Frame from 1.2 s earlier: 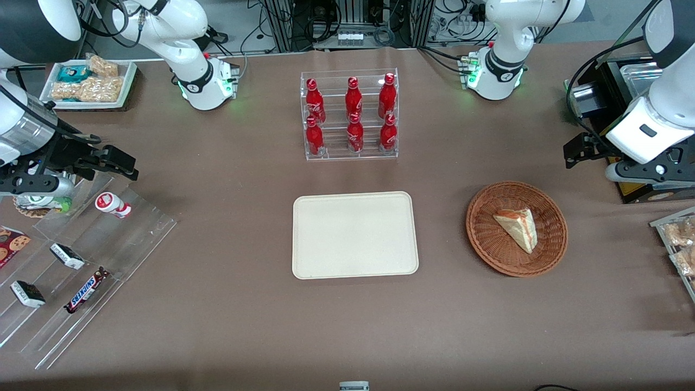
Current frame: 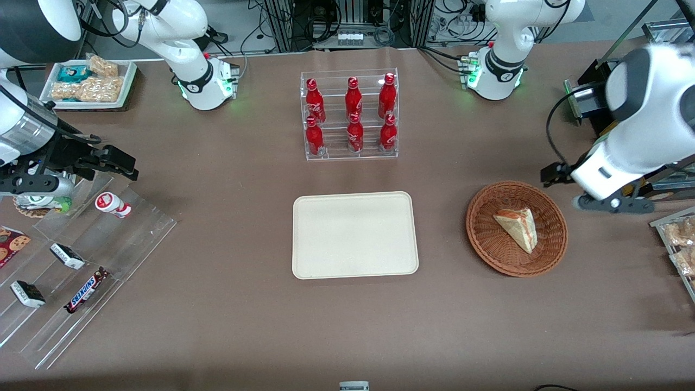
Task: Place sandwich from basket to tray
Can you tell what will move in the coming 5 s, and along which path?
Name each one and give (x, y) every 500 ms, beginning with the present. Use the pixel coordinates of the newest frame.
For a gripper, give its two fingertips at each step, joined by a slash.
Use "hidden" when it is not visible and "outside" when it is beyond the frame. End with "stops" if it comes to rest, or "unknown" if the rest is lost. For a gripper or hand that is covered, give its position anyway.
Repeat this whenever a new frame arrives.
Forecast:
wrapped triangular sandwich: (518, 228) (518, 228) (518, 228) (518, 228) (510, 228) (443, 233) (376, 237) (353, 233) stops
gripper: (546, 184)/(586, 187) (519, 204)/(552, 202) (518, 224)/(537, 205) (514, 230)/(526, 214) (511, 223)/(517, 217) (435, 229)/(440, 228) (373, 224)/(378, 223) (354, 223)/(358, 222) (347, 225)/(359, 224) (356, 215)/(390, 209) (442, 224)/(478, 214)

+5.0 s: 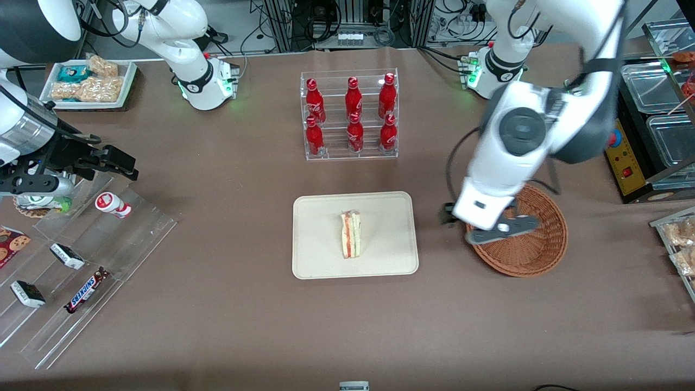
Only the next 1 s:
gripper: (449, 224)/(486, 214) (525, 201)/(564, 195) (565, 162)/(609, 166)

